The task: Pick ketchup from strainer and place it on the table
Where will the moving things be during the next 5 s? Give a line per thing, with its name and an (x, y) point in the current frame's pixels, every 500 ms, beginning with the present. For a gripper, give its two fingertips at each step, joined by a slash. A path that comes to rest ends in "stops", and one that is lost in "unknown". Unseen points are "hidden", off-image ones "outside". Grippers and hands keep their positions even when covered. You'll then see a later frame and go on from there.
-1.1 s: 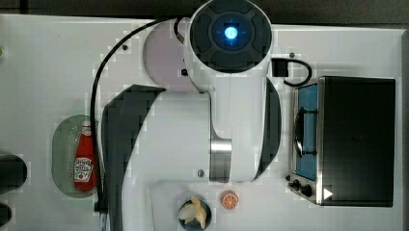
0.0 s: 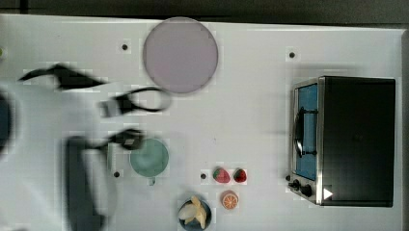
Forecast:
red ketchup bottle: hidden hidden (86, 160) (86, 160) (87, 159) (87, 158) (74, 162) (46, 165) (64, 151) (128, 115) hidden
gripper: (127, 135)/(87, 119) (56, 167)/(16, 168) (64, 162)/(29, 163) (95, 169)/(66, 168) (96, 166)/(68, 165) (92, 163)/(73, 162) (83, 176)/(63, 171) (42, 175)/(17, 170) (51, 156)/(23, 151) (139, 110)/(114, 96) (213, 108)/(193, 93)

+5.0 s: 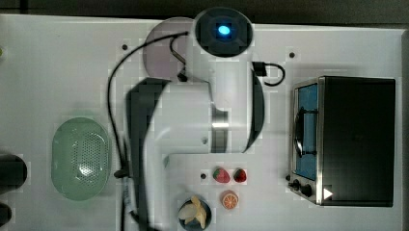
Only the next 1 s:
gripper: (216, 110)/(196, 95) (235, 126)/(217, 112) (226, 134)/(211, 122)

